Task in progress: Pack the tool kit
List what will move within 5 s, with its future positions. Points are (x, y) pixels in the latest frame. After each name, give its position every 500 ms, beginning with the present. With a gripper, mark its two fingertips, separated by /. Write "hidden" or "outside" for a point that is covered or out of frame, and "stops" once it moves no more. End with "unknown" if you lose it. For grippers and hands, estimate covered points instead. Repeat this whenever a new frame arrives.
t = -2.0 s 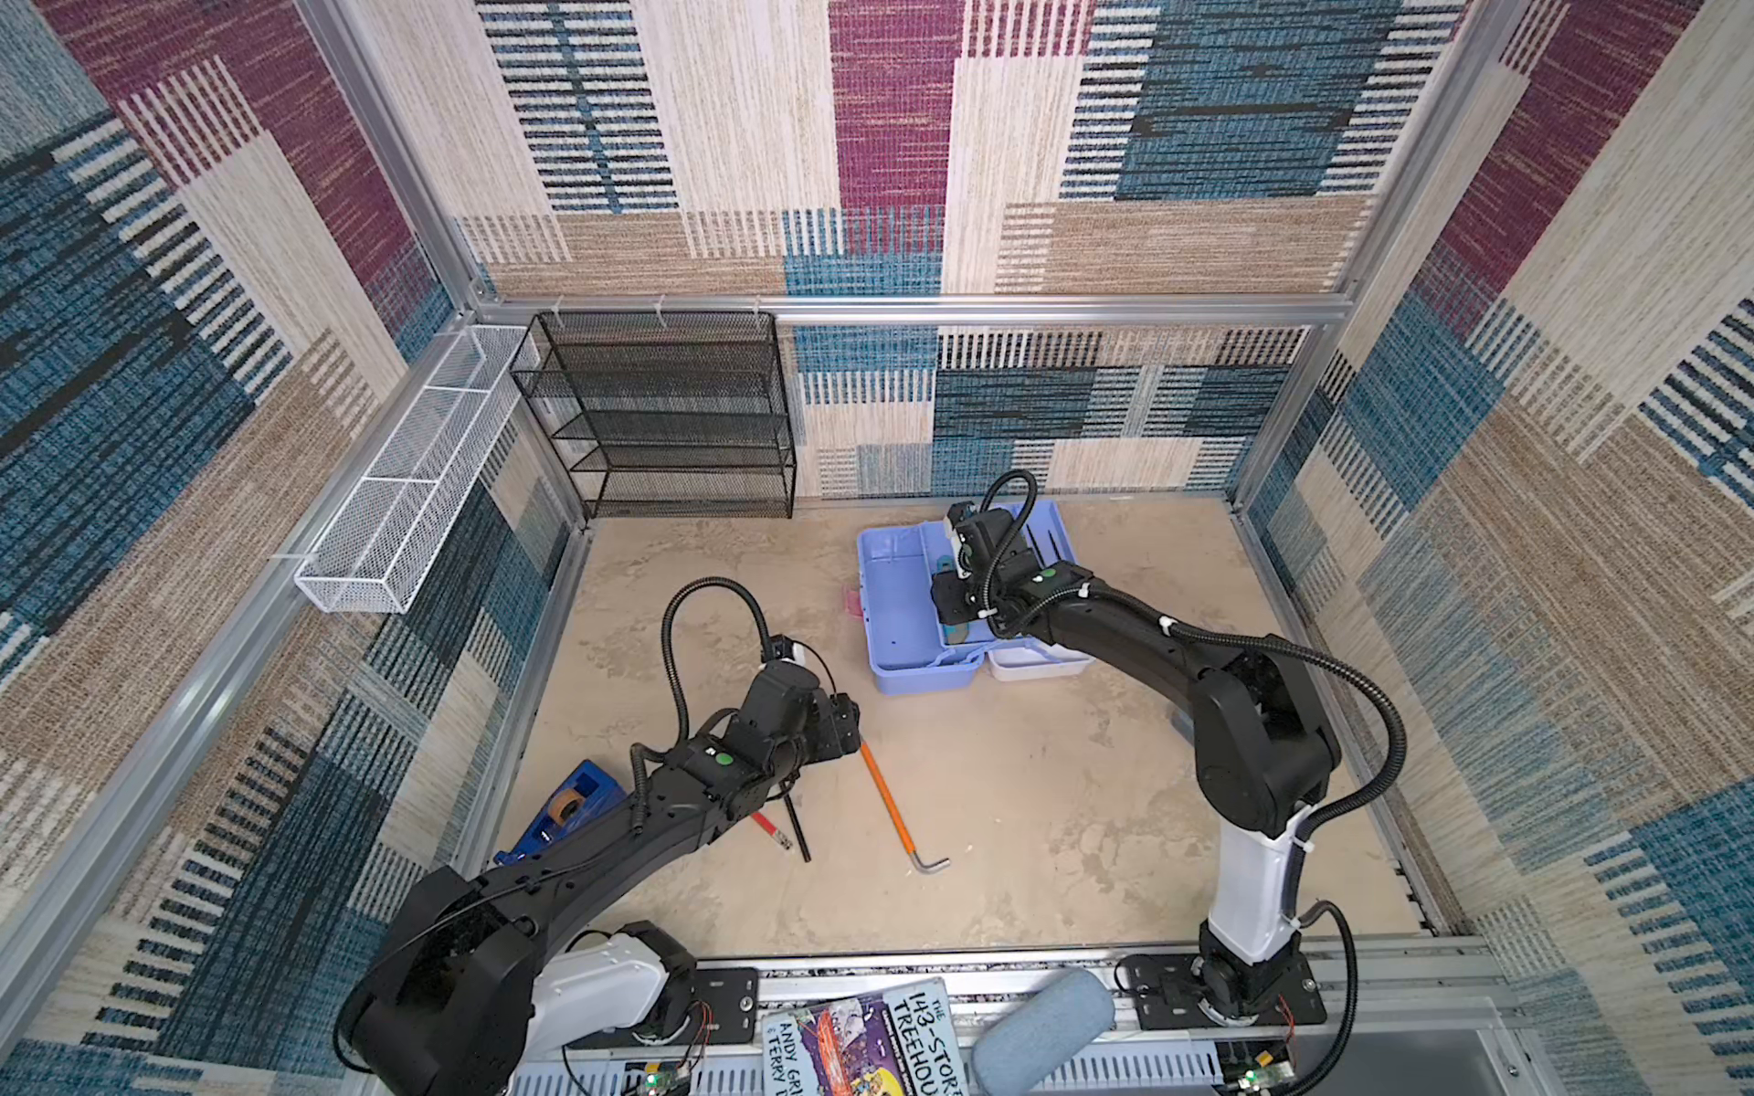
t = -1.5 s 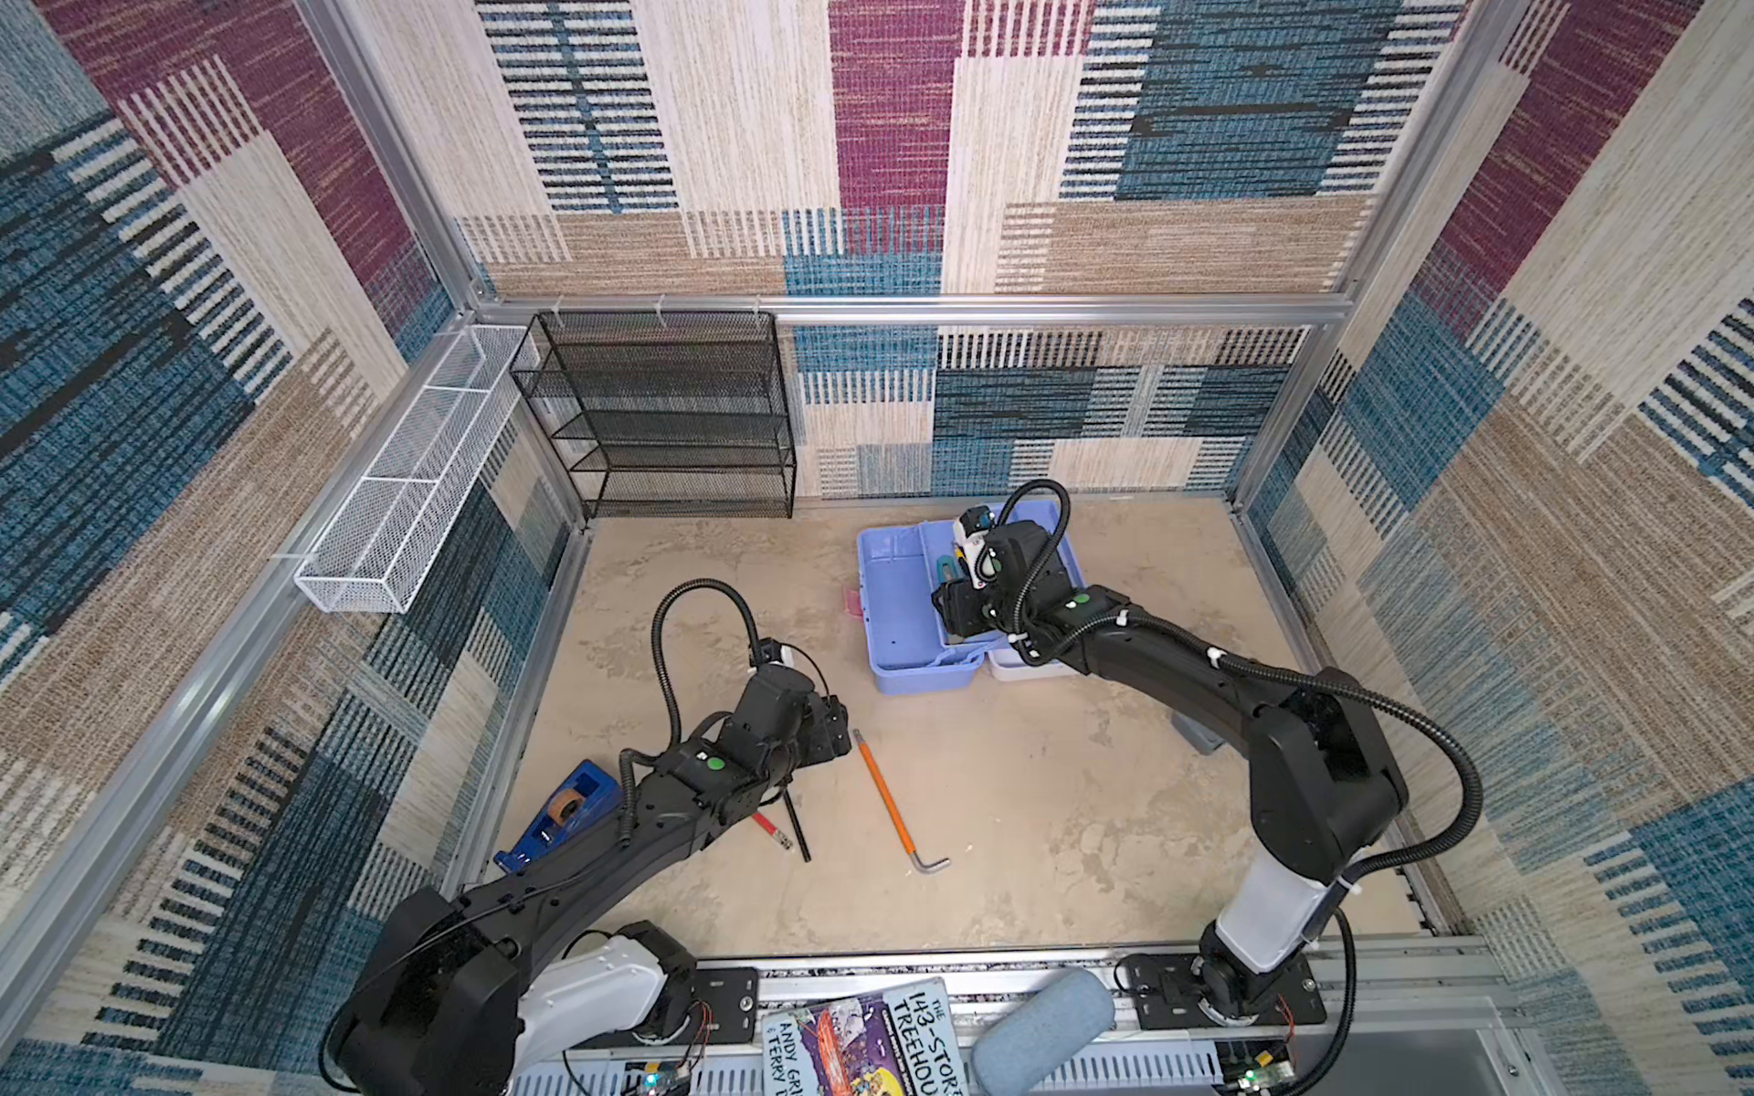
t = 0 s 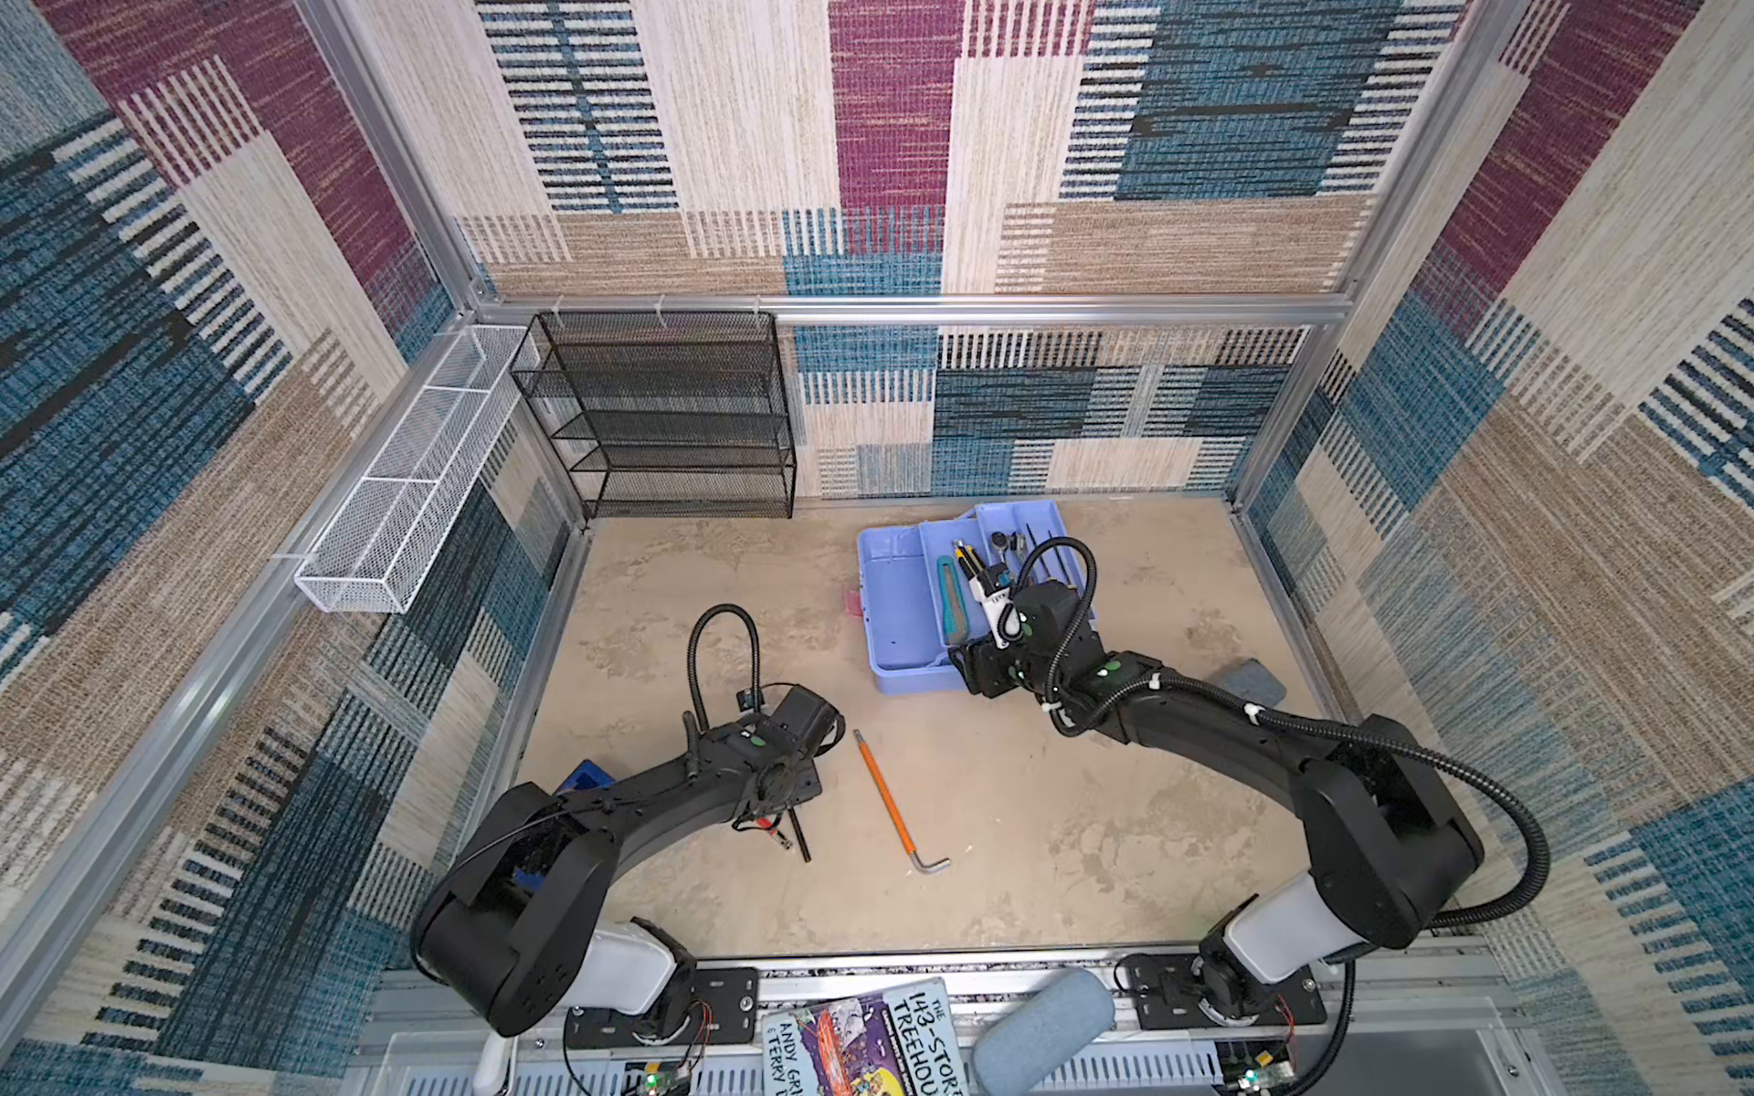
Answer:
black hex key: (792, 811) (790, 813) (793, 819) (796, 824) (799, 818) (822, 774) (859, 707) (895, 640) (908, 615) stops
robot's left gripper: (767, 789)/(792, 780) (780, 776)/(786, 774) (784, 781)/(790, 779) (784, 783)/(790, 781) (786, 778)/(792, 776) (796, 744)/(802, 742) (852, 653)/(857, 652) (898, 583)/(903, 581) (902, 596)/(907, 595) (898, 601)/(914, 595) (896, 592)/(919, 582)
robot's right gripper: (950, 653)/(989, 637) (952, 650)/(992, 635) (953, 649)/(993, 634) (953, 649)/(993, 634) (955, 652)/(995, 637) (955, 649)/(998, 634) (959, 648)/(1002, 634) (973, 653)/(1019, 639) (979, 657)/(1027, 644) (980, 660)/(1027, 647) (974, 686)/(1014, 670)

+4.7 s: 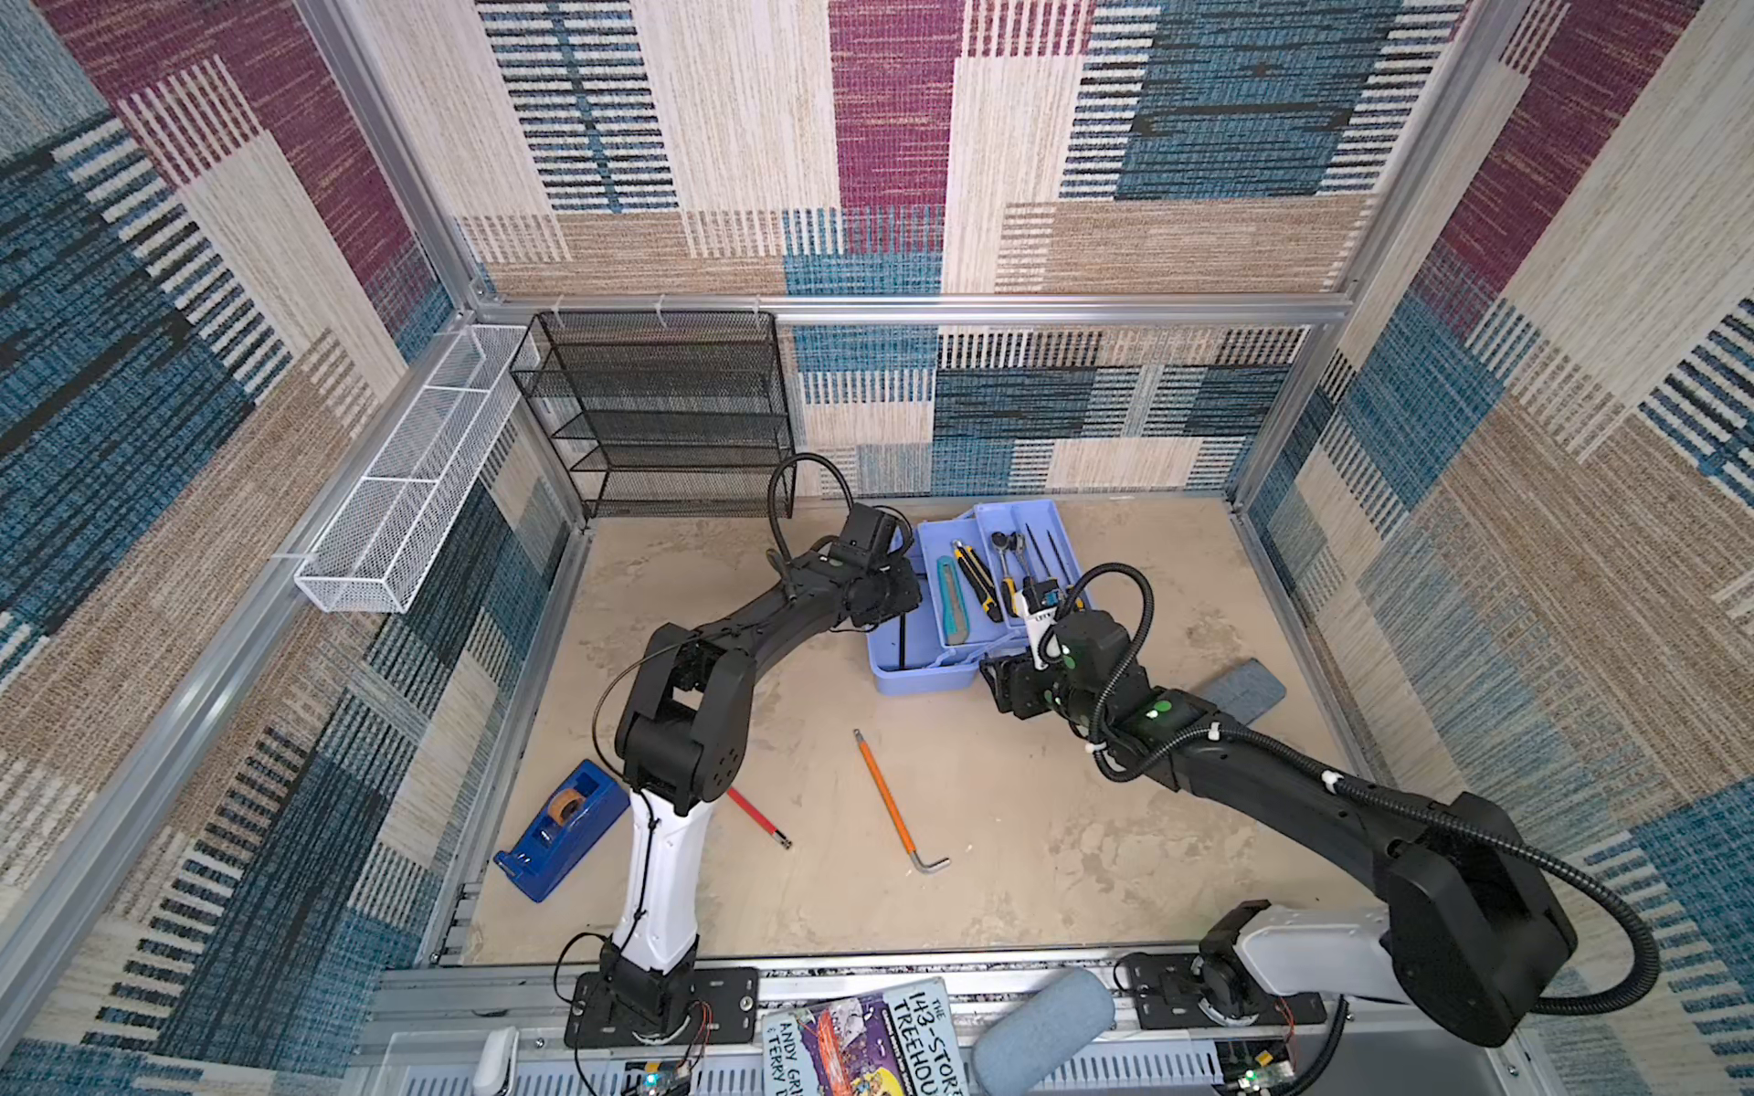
orange hex key: (893, 806) (893, 806) (893, 806) (893, 806) (887, 806) (881, 793) (882, 746) (886, 680) (889, 613) (893, 597) (893, 617)
robot's left gripper: (903, 602)/(919, 595) (883, 591)/(909, 580) (815, 616)/(853, 600) (758, 644)/(802, 621) (732, 662)/(776, 638) (715, 672)/(760, 647) (711, 676)/(757, 654) (709, 681)/(756, 660) stops
robot's right gripper: (981, 665)/(1025, 652) (949, 706)/(987, 686) (879, 784)/(910, 756) (869, 817)/(895, 794) (875, 808)/(889, 795) (865, 795)/(871, 790) (850, 733)/(856, 729) (884, 600)/(891, 598) (888, 560)/(894, 559) (885, 588)/(891, 588) (881, 595)/(897, 594)

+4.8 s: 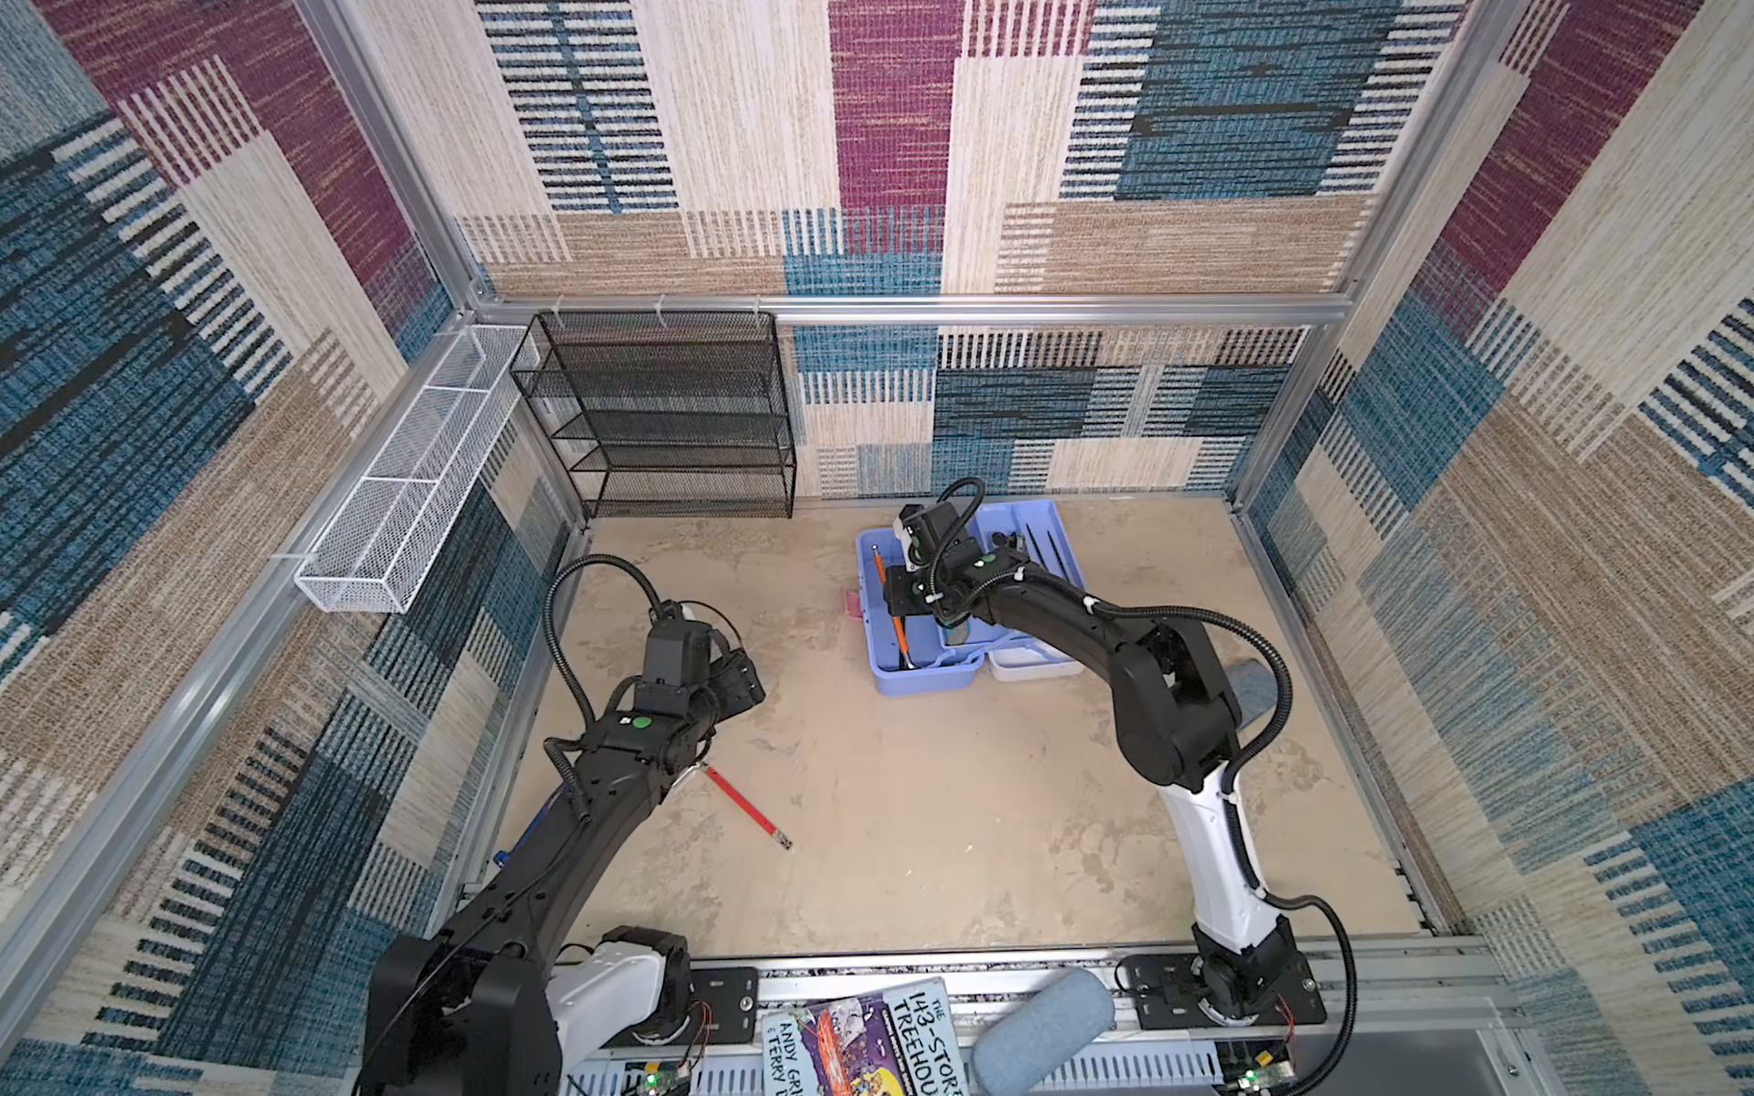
red hex key: (735, 800) (735, 800) (735, 800) (735, 800) (735, 800) (735, 800) (737, 800) (748, 803) (762, 794) (783, 732) (820, 662)
robot's left gripper: (703, 688)/(751, 667) (697, 711)/(745, 690) (694, 790)/(733, 766) (713, 826)/(738, 808) (718, 818)/(743, 800) (722, 814)/(748, 797) (725, 815)/(749, 801) (743, 794)/(752, 790) (756, 785)/(762, 782) (769, 750)/(774, 747) (813, 640)/(819, 638)
robot's right gripper: (884, 593)/(895, 593) (871, 586)/(896, 584) (861, 583)/(887, 577) (858, 573)/(884, 565) (862, 576)/(888, 568) (863, 580)/(889, 571) (870, 588)/(896, 579) (879, 585)/(907, 576) (882, 583)/(911, 574) (887, 581)/(916, 573) (927, 579)/(958, 572)

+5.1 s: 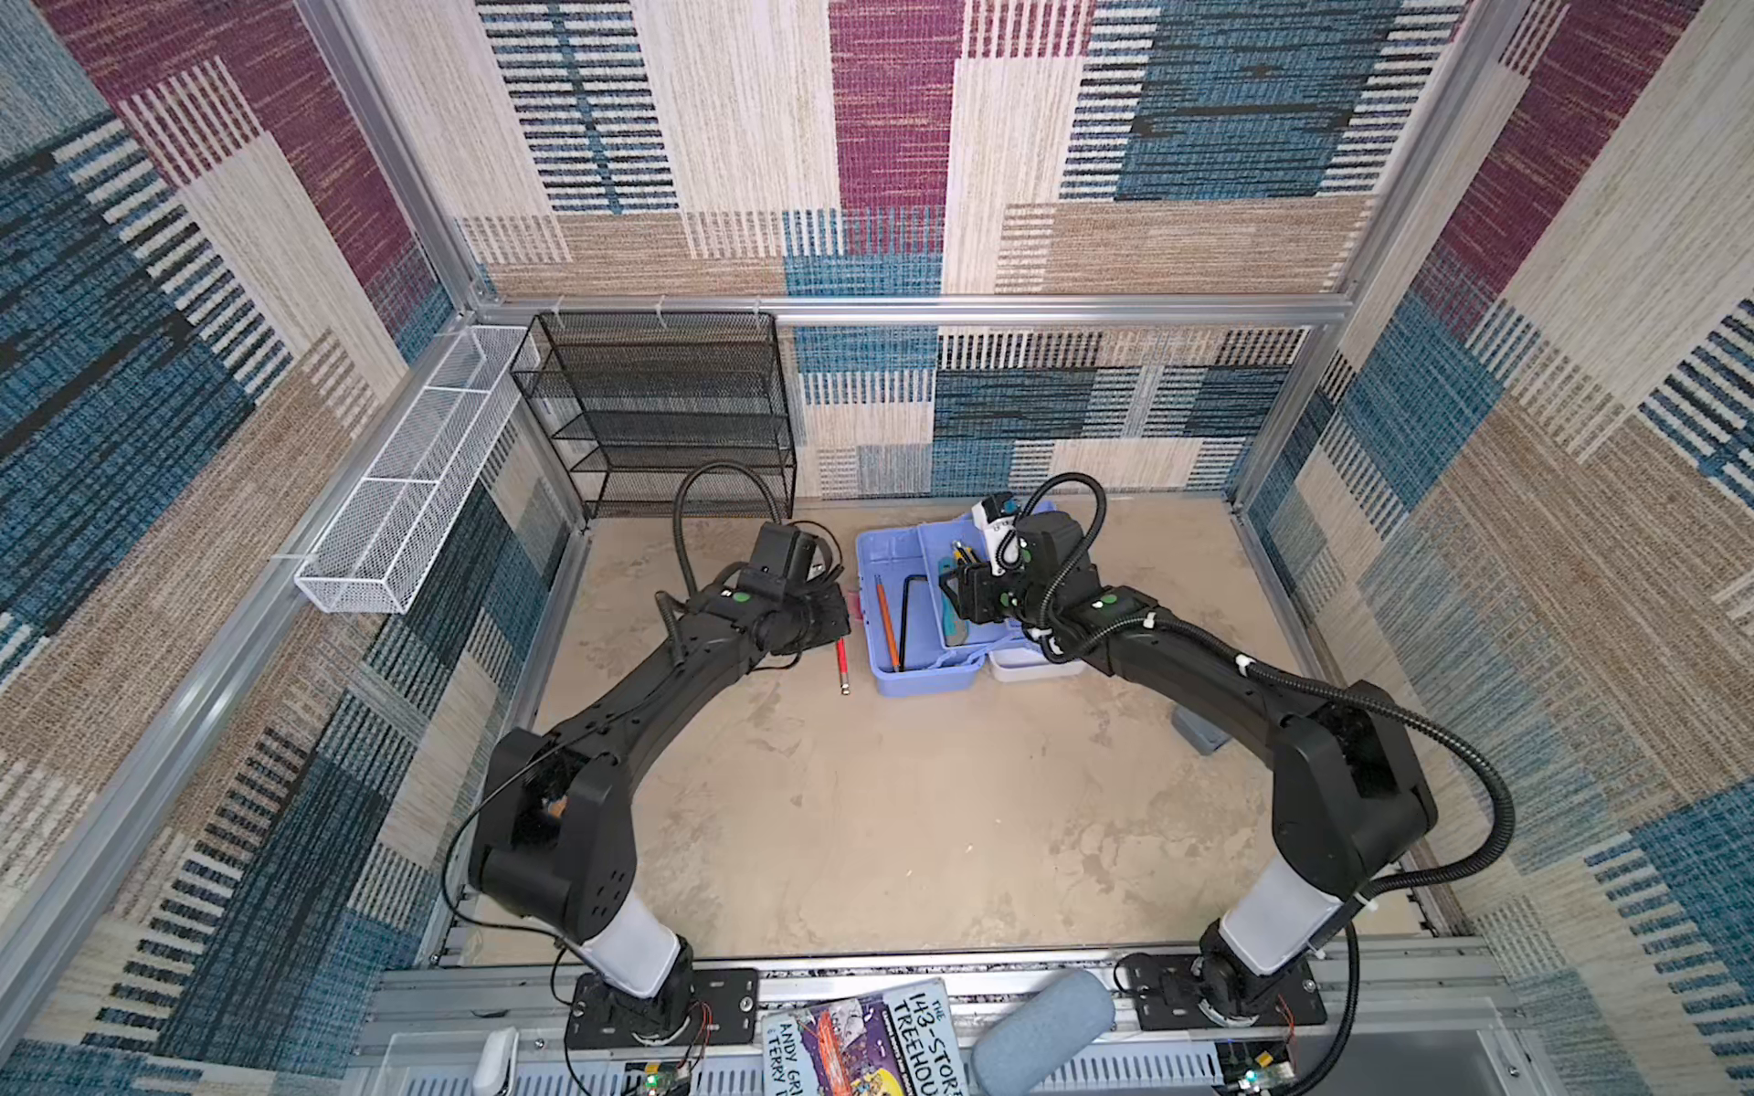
red hex key: (839, 641) (902, 619) (904, 619) (909, 621) (914, 623) stops
robot's left gripper: (834, 621)/(840, 619) (899, 590)/(904, 588) (903, 602)/(911, 599) (894, 600)/(918, 594) (872, 626)/(899, 621) (866, 646)/(892, 641) (872, 653)/(896, 649) (878, 657)/(902, 653) (889, 662)/(913, 659) stops
robot's right gripper: (941, 579)/(975, 572) (1015, 587)/(1065, 585) (1046, 578)/(1101, 580) (1065, 582)/(1119, 586) (1057, 579)/(1106, 582) (1050, 575)/(1095, 577) (1044, 577)/(1082, 580) (1046, 576)/(1078, 579) (1052, 568)/(1081, 573) (1040, 573)/(1067, 576) (1012, 570)/(1042, 572)

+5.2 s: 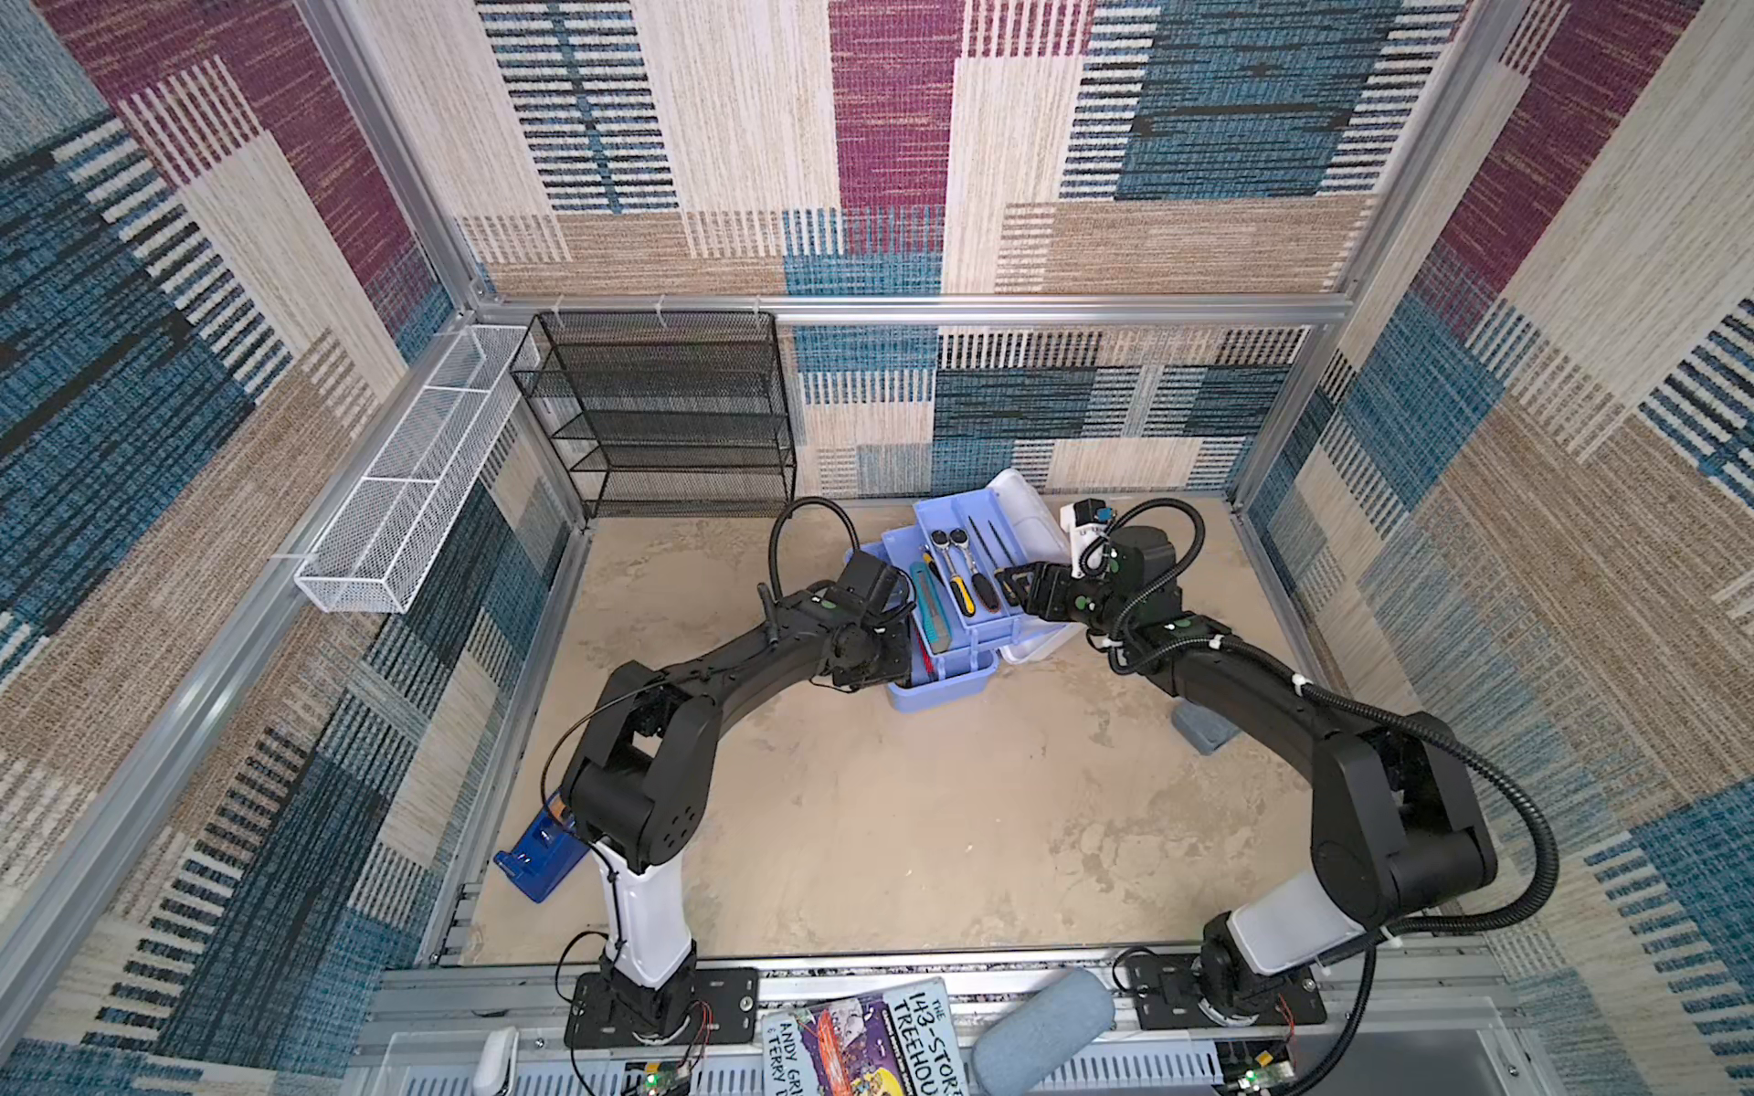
blue toolbox with white lid: (968, 592) (956, 597) (954, 597) (954, 597) (954, 597) (956, 597) (954, 595) (938, 599) (921, 604) (924, 613) (923, 620)
robot's left gripper: (887, 672)/(911, 667) (884, 643)/(910, 638) (902, 582)/(928, 578) (913, 576)/(939, 574) (915, 580)/(936, 578) (916, 580)/(936, 578) (907, 582)/(926, 579) (893, 589)/(912, 586) (860, 621)/(881, 618) (853, 630)/(874, 627) (845, 656)/(867, 652)
robot's right gripper: (1003, 573)/(1034, 574) (995, 581)/(1025, 582) (990, 580)/(1021, 580) (987, 578)/(1017, 577) (985, 576)/(1017, 576) (995, 544)/(1036, 542) (1046, 539)/(1095, 542) (1032, 554)/(1077, 556) (1011, 563)/(1048, 564) (988, 559)/(1024, 558) (941, 571)/(973, 560)

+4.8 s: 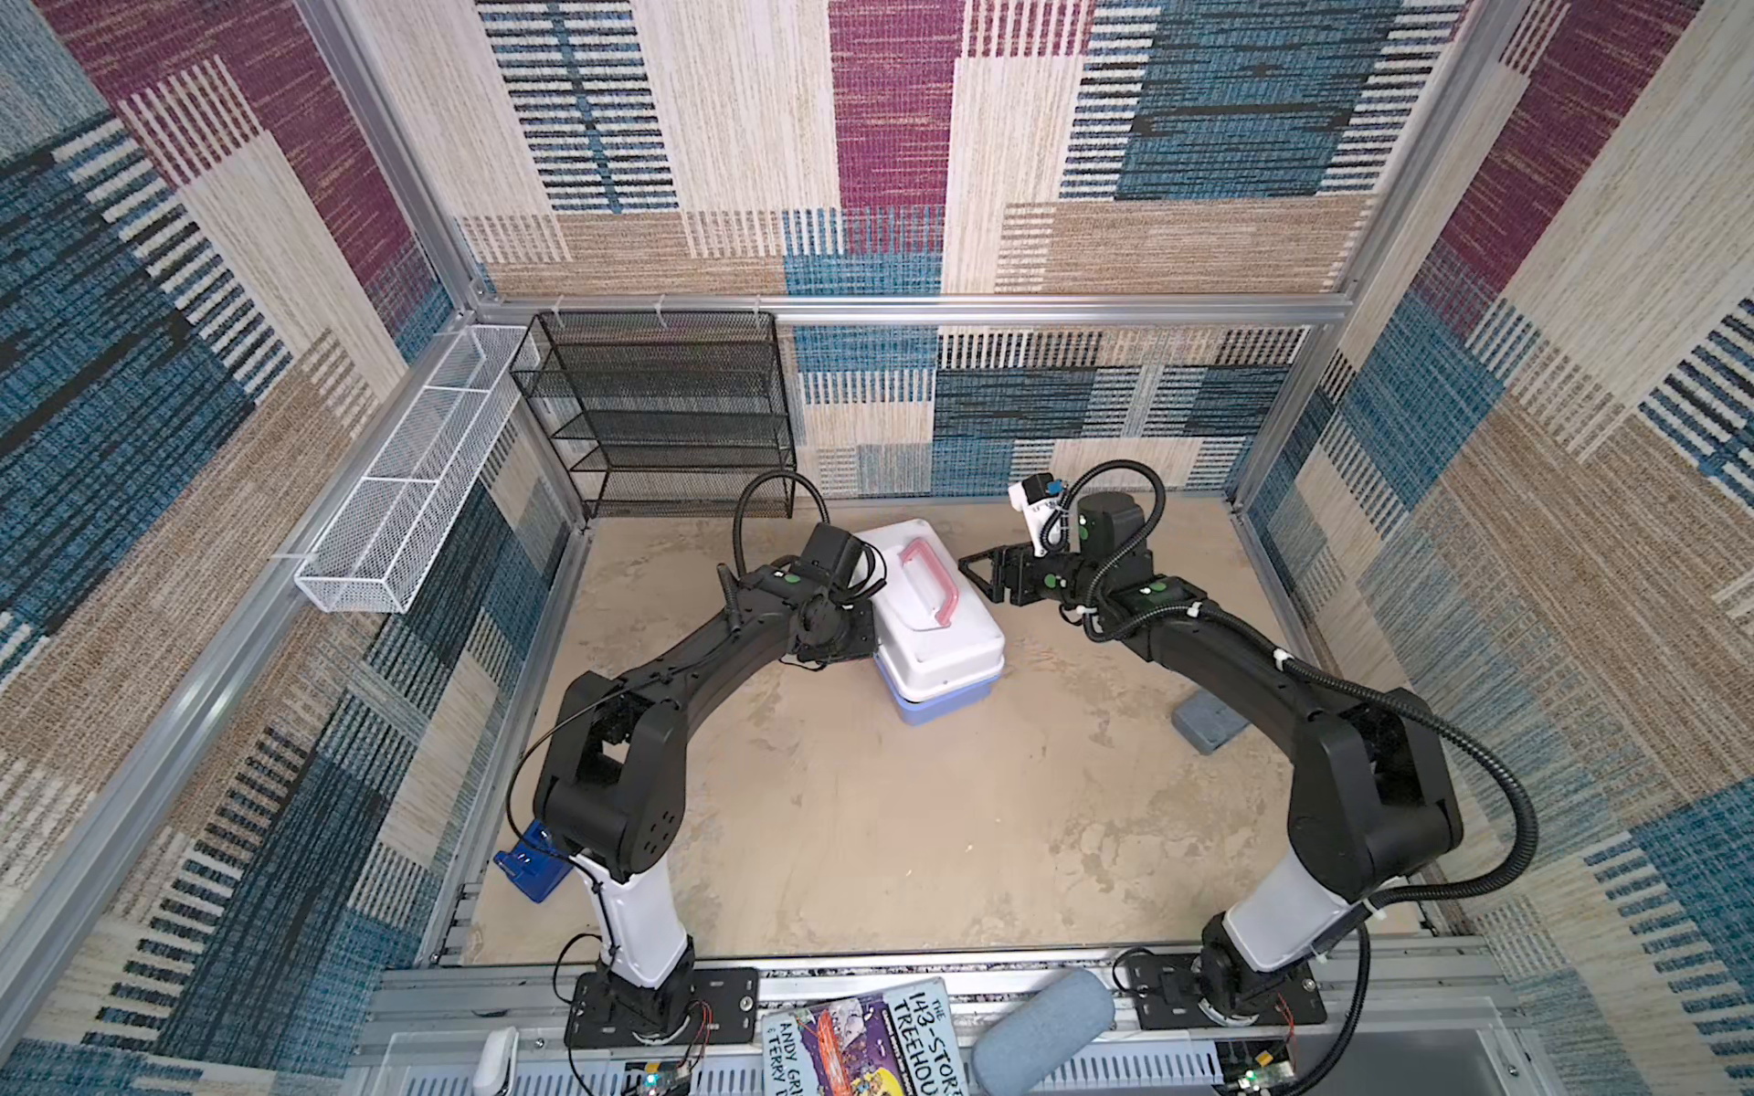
robot's left gripper: (852, 648)/(873, 645) (835, 659)/(858, 656) (797, 673)/(835, 665) (777, 685)/(830, 675) (780, 700)/(829, 694) (808, 735)/(851, 740) (824, 752)/(852, 754) (837, 736)/(864, 736) (841, 712)/(869, 712) (838, 702)/(866, 702) (841, 692)/(870, 692)
robot's right gripper: (961, 563)/(994, 556) (917, 588)/(949, 573) (905, 607)/(931, 592) (915, 607)/(929, 597) (928, 618)/(933, 614) (932, 635)/(936, 631) stops

